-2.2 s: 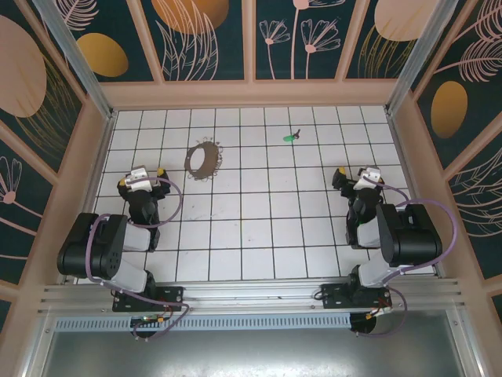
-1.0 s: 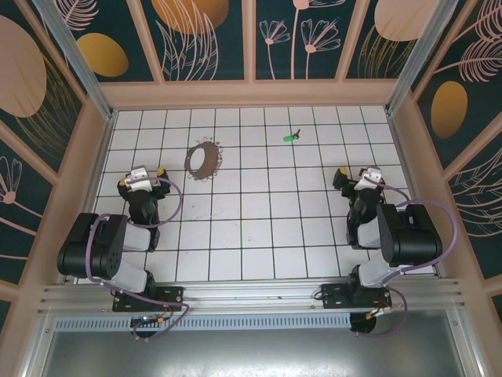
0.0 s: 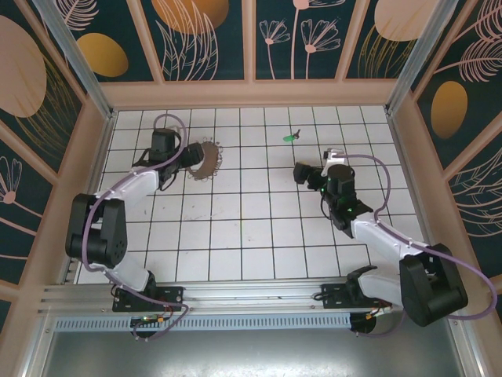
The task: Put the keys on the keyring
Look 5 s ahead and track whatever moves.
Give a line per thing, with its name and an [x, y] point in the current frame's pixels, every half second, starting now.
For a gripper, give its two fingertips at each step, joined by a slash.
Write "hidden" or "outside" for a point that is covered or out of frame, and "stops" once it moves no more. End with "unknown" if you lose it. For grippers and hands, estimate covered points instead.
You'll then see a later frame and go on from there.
flat metal key holder with rings: [203, 159] [203, 159] [203, 159] [211, 172] [228, 200] [227, 200] [227, 201] [226, 201] [225, 201] [225, 201] [231, 207]
robot's left gripper: [177, 156]/[197, 150] [188, 172]/[197, 170] [196, 175]/[196, 175] [209, 189]/[209, 189] [237, 214]/[240, 213] [220, 217]/[224, 217] [229, 223]/[233, 225] [225, 222]/[231, 226] [228, 220]/[232, 222] [231, 220]/[231, 220] [239, 223]/[239, 223]
robot's right gripper: [301, 163]/[327, 165] [291, 175]/[315, 175] [290, 176]/[314, 176] [293, 171]/[318, 170] [298, 174]/[322, 173] [297, 197]/[320, 195] [295, 195]/[318, 193] [296, 194]/[319, 191] stops

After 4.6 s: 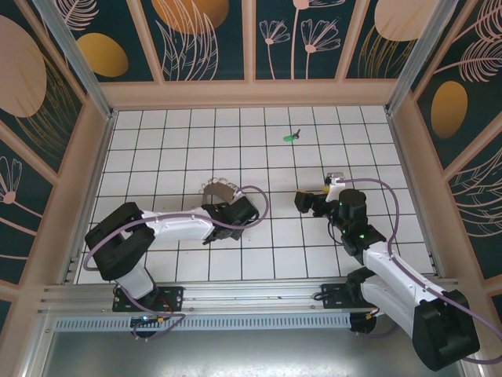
flat metal key holder with rings: [225, 201] [233, 209] [235, 208] [235, 213] [244, 216] [250, 220] [256, 223] stops
robot's left gripper: [232, 220]/[232, 220] [241, 222]/[241, 222] [240, 217]/[240, 217] [237, 211]/[237, 211] [241, 204]/[241, 204] [249, 206]/[249, 206] [254, 212]/[254, 212] [257, 216]/[257, 216] stops
robot's right gripper: [299, 191]/[322, 189] [294, 191]/[315, 185] [279, 200]/[291, 191] [259, 182]/[270, 177] [257, 208]/[265, 198] [262, 212]/[266, 201] [261, 216]/[263, 206] [259, 216]/[261, 207] [259, 218]/[259, 212] [259, 217]/[259, 217] [257, 217]/[257, 217]

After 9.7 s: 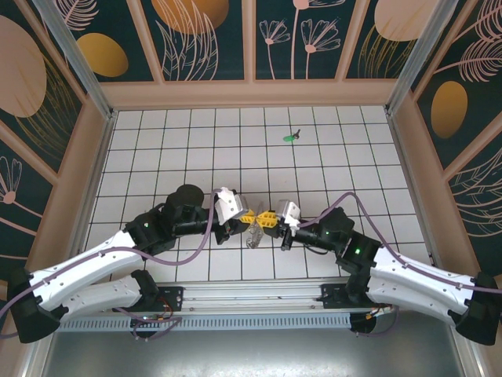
robot's right gripper: [257, 219]/[257, 219] [257, 219]/[257, 219] [258, 224]/[261, 215] [259, 222]/[263, 212] [258, 217]/[260, 211] [258, 217]/[258, 217] [259, 216]/[259, 216] [258, 216]/[258, 216] [260, 215]/[260, 215] [256, 218]/[259, 212] [259, 217]/[263, 210]

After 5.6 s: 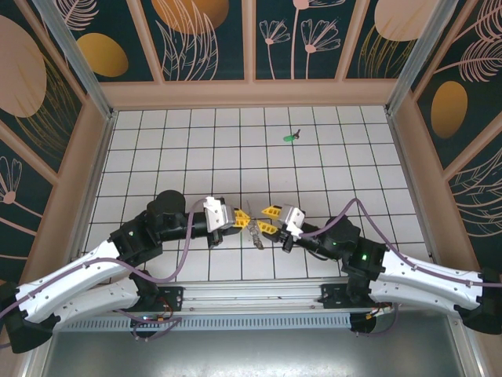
flat metal key holder with rings: [254, 225] [255, 226] [256, 227] [257, 227] [256, 227] [254, 227] [254, 229] [251, 233] stops
robot's right gripper: [258, 221]/[262, 213] [256, 225]/[256, 224] [256, 225]/[256, 225] [257, 222]/[259, 216] [257, 220]/[257, 220] [258, 223]/[260, 218] [257, 224]/[258, 220] [250, 226]/[250, 226] [247, 233]/[248, 228] [259, 224]/[262, 215] [257, 227]/[261, 215]

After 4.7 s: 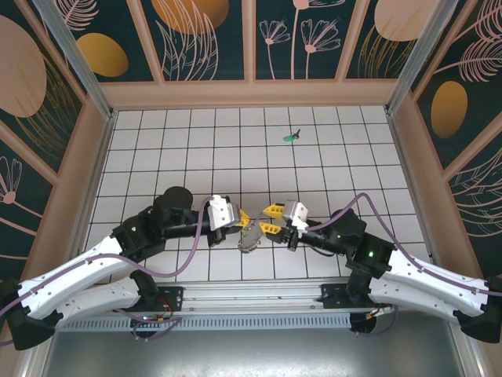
flat metal key holder with rings: [252, 232] [252, 233] [251, 235] [251, 237] [249, 241] [248, 244] stops
robot's left gripper: [249, 219]/[249, 219] [247, 213]/[247, 213] [247, 215]/[247, 215] [247, 215]/[247, 215] [235, 203]/[239, 207] [224, 202]/[231, 206] [214, 207]/[222, 209] [207, 208]/[215, 210] [208, 207]/[216, 209] [208, 206]/[215, 208] [208, 203]/[215, 205]
robot's right gripper: [260, 223]/[264, 213] [255, 227]/[260, 215] [254, 218]/[258, 211] [256, 210]/[256, 210] [263, 201]/[276, 189] [255, 209]/[266, 200] [236, 210]/[246, 203] [236, 213]/[244, 208] [242, 218]/[248, 214] stops

